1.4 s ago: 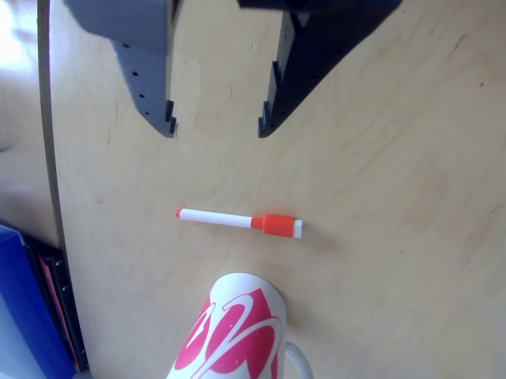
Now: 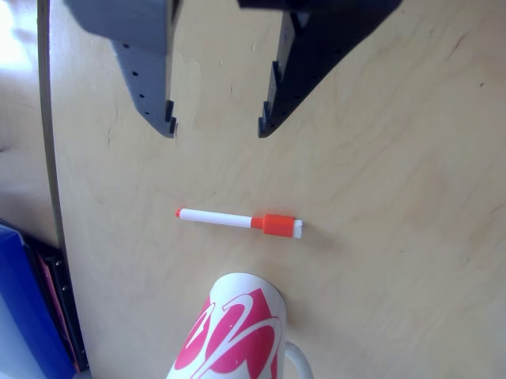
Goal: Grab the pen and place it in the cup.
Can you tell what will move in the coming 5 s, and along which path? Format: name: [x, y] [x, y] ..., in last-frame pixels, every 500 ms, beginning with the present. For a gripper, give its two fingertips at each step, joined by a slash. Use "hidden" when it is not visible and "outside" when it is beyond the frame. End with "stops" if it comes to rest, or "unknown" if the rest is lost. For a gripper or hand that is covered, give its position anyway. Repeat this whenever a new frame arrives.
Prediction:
white marker pen with red cap: [240, 222] [236, 225] [232, 228] [225, 219] [213, 192] [200, 165] [215, 140] [213, 148] [243, 152] [258, 155] [253, 156]
grey and black robot gripper: [172, 137]/[262, 137] [149, 133]/[262, 137] [125, 128]/[262, 137] [107, 123]/[262, 137] [96, 120]/[262, 137] [86, 117]/[262, 137] [85, 116]/[262, 137] [87, 117]/[262, 137] [195, 140]/[262, 137] [229, 140]/[262, 137] [240, 137]/[263, 137]

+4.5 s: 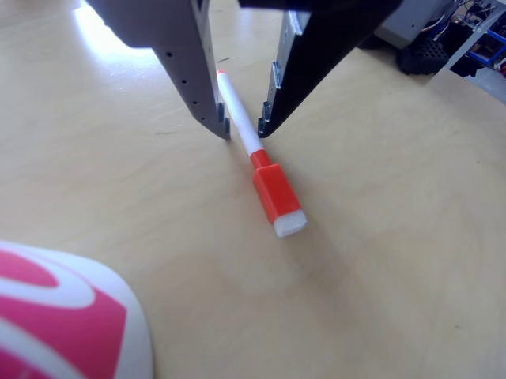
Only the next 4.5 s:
white marker pen with red cap: [258, 155] [253, 156] [253, 156] [253, 156] [253, 156] [253, 156] [253, 156] [253, 156] [248, 137] [240, 122]
grey and black robot gripper: [229, 140]/[262, 137] [240, 137]/[263, 137] [240, 137]/[263, 137] [240, 137]/[263, 137] [240, 137]/[263, 137] [240, 137]/[263, 137] [240, 137]/[263, 137] [240, 137]/[263, 137] [221, 139]/[262, 137] [178, 139]/[262, 137]

